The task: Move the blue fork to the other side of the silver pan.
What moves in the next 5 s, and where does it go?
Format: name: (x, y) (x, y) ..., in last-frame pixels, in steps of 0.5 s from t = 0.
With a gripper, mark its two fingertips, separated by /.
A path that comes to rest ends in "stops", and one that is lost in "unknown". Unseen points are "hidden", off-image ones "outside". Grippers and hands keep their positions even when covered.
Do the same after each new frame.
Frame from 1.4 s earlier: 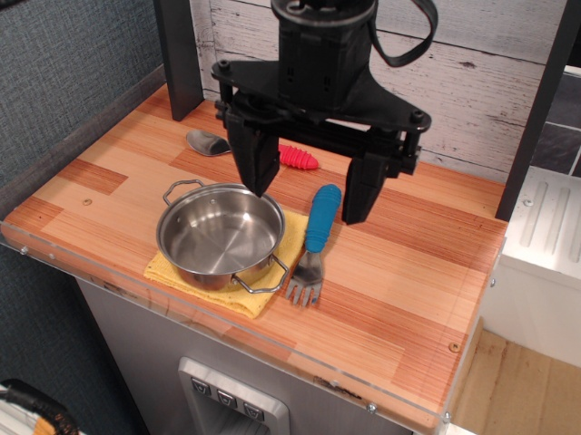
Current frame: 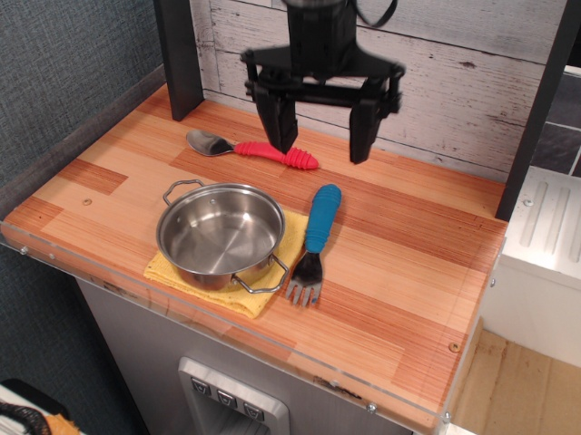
blue-handled fork: (315, 245) (315, 245) (315, 245) (315, 245) (315, 245) (320, 242) (340, 230) (313, 194) (228, 166) (139, 158) (112, 176)
black robot gripper: (284, 152)/(358, 163) (289, 170)/(356, 183) (294, 188)/(355, 202) (299, 203)/(353, 218) (304, 209)/(346, 219) (311, 209)/(346, 214) (323, 196)/(362, 198) (299, 162)/(337, 165) (232, 132)/(268, 141) (154, 120)/(188, 132) (132, 137)/(162, 148)

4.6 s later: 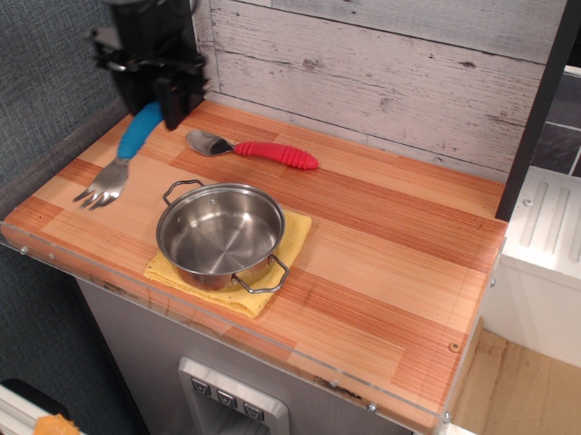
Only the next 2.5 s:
blue-handled fork: (122, 157) (110, 180) (115, 195) (118, 201) (125, 203) (137, 206)
black robot gripper: (139, 118)/(172, 130) (130, 141)/(159, 153) (137, 158)/(163, 169) (139, 163)/(165, 174) (145, 166)/(171, 177) (151, 168)/(186, 178)

